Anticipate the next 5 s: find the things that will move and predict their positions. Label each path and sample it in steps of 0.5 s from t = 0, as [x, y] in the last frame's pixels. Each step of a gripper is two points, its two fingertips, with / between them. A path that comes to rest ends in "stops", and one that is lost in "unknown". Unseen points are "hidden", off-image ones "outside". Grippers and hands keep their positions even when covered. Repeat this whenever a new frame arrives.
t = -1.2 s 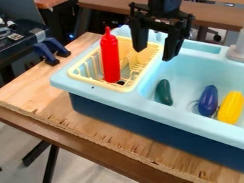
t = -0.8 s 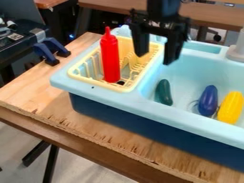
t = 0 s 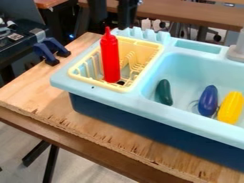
red squeeze bottle: [111, 57] [111, 57] [111, 57] [111, 57] [111, 58] [114, 56] [115, 41] [115, 30] [116, 40] stops
black robot gripper: [98, 20]/[124, 28] [84, 20]/[111, 28] [83, 25]/[111, 32] [93, 30]/[115, 35] [102, 33]/[117, 36] [108, 31]/[115, 33] [109, 16]/[115, 17] [109, 6]/[116, 7] [111, 16]/[118, 17] [107, 16]/[120, 19] [100, 8]/[122, 12]

